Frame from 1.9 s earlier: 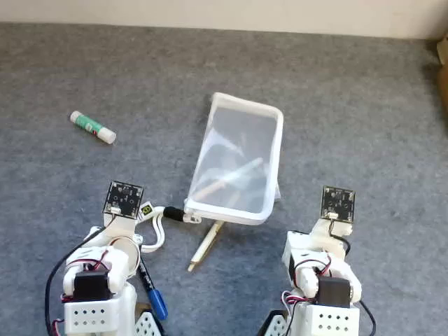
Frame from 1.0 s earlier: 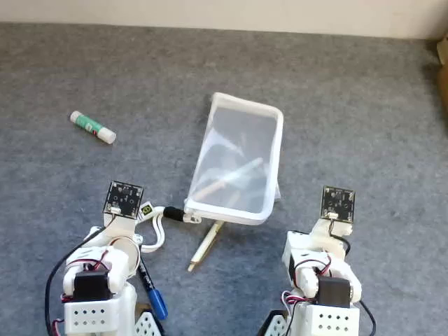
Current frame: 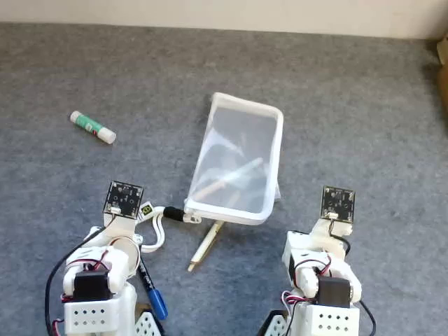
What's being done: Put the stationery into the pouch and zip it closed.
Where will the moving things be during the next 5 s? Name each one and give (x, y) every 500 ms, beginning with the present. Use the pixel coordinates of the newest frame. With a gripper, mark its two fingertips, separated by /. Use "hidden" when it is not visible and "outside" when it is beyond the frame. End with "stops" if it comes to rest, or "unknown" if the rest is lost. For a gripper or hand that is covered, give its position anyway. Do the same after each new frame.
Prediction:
translucent white zipper pouch: (235, 160) (235, 160) (235, 160) (235, 159) (235, 159) (235, 158) (239, 155) (243, 155) (244, 155) (242, 153) (242, 150)
cream pen: (214, 232) (214, 232) (214, 232) (214, 232) (214, 232) (214, 232) (214, 233) (217, 234) (229, 236) stops
left gripper: (123, 216)/(130, 217) (111, 211)/(117, 212) (102, 210)/(108, 210) (95, 211)/(105, 211) (87, 212)/(113, 212) (81, 213)/(120, 213) stops
right gripper: (316, 222)/(323, 223) (316, 219)/(324, 221) (290, 209)/(302, 208) (246, 198)/(265, 194) (207, 206)/(229, 199) (175, 212)/(200, 203) (177, 215)/(202, 202) (186, 220)/(209, 209) (189, 218)/(211, 207) (190, 215)/(209, 207) (194, 214)/(206, 208)

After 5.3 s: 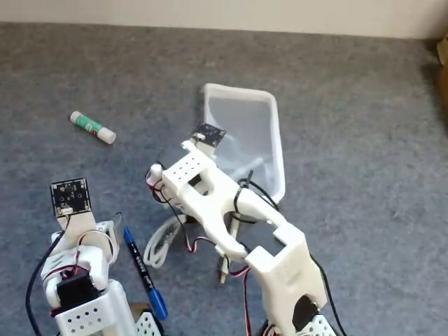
translucent white zipper pouch: (242, 148) (239, 147) (237, 147) (236, 150) (236, 151) (238, 148) (238, 147) (238, 147) (238, 147) (238, 151) (225, 151)
left gripper: (81, 213)/(120, 213) (81, 213)/(120, 213) (81, 213)/(120, 213) (79, 211)/(119, 210) (89, 199)/(134, 201) (113, 191)/(168, 202) (137, 189)/(192, 205) (146, 181)/(196, 196) (150, 172)/(195, 184) (158, 179)/(199, 193) (151, 176)/(178, 185)
right gripper: (197, 213)/(204, 209) (197, 216)/(204, 211) (196, 215)/(203, 211) (197, 214)/(204, 210) (201, 207)/(208, 203) (202, 198)/(209, 193) (202, 195)/(209, 190) (203, 195)/(209, 190) (203, 195)/(209, 190) (204, 204)/(211, 200) (211, 199)/(217, 194)

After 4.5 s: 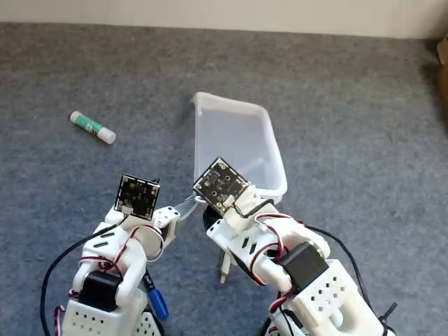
translucent white zipper pouch: (238, 151) (225, 151) (211, 152) (200, 151) (192, 150) (208, 157) (205, 169) (190, 177) (127, 150) (64, 169) (18, 198)
left gripper: (158, 179)/(199, 193) (151, 176)/(178, 185) (144, 173)/(157, 177) (137, 171)/(142, 172) (131, 173)/(137, 174) (134, 180)/(165, 187) (147, 184)/(155, 188) (137, 179)/(143, 183) (66, 171)/(75, 172) (19, 193)/(27, 192) outside
right gripper: (204, 204)/(211, 200) (211, 199)/(217, 194) (217, 193)/(223, 188) (222, 189)/(229, 184) (227, 187)/(233, 182) (233, 199)/(239, 194) (224, 213)/(234, 203) (228, 213)/(253, 188) (228, 212)/(257, 185) (218, 204)/(246, 179) (176, 177)/(203, 154)

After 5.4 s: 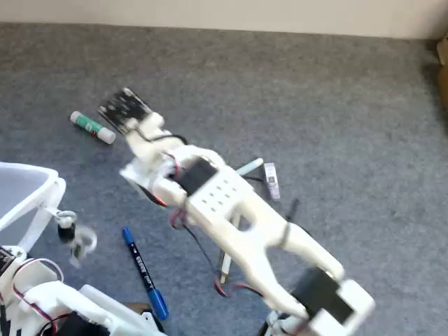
translucent white zipper pouch: (10, 207) (7, 216) stops
right gripper: (122, 150)/(143, 130) (87, 143)/(107, 125) (88, 148)/(108, 129) (89, 153)/(109, 134) (86, 142)/(105, 123) (79, 136)/(100, 117) (77, 132)/(105, 110) (82, 137)/(106, 118) (87, 142)/(107, 125) (85, 136)/(104, 120) (78, 131)/(103, 114)

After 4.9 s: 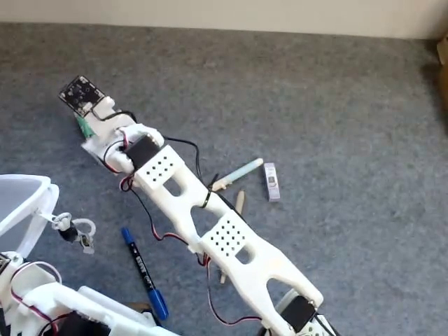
translucent white zipper pouch: (7, 215) (7, 215) (7, 215) (7, 215) (7, 215) (13, 206) (23, 195) (41, 182) (49, 179) stops
green and white glue stick: (87, 129) (88, 130) (90, 130) hidden hidden hidden (159, 138) (161, 137) hidden hidden (170, 148)
right gripper: (78, 127)/(102, 111) (78, 145)/(107, 124) (84, 147)/(105, 130) (92, 145)/(107, 134) (101, 149)/(113, 138) (128, 144)/(141, 136) (154, 137)/(169, 133) (156, 134)/(171, 131) (157, 134)/(172, 132) (157, 136)/(172, 134) (161, 145)/(176, 141)

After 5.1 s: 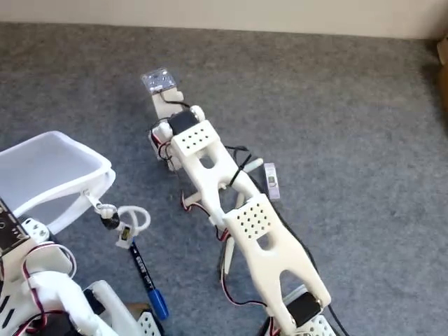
translucent white zipper pouch: (50, 181) (64, 169) (90, 170) (115, 171) (131, 171) (131, 171) (131, 171) (131, 171) (131, 170) stops
green and white glue stick: (170, 148) (173, 153) (205, 175) (238, 197) (260, 224) (264, 230) (265, 243) (262, 235) (258, 213) (246, 187) (218, 168)
left gripper: (0, 205)/(6, 203) (2, 192)/(11, 191) (36, 183)/(44, 184) (70, 173)/(77, 177) (91, 168)/(97, 173) (91, 169)/(97, 174) (91, 169)/(97, 174) (91, 169)/(97, 174) (92, 167)/(97, 172) stops
right gripper: (162, 147)/(177, 143) (165, 153)/(180, 148) (197, 175)/(213, 170) (229, 198)/(246, 193) (251, 225)/(268, 220) (255, 232)/(272, 228) (257, 246)/(272, 240) (254, 238)/(270, 233) (250, 216)/(267, 212) (236, 192)/(256, 185) (204, 173)/(229, 163)

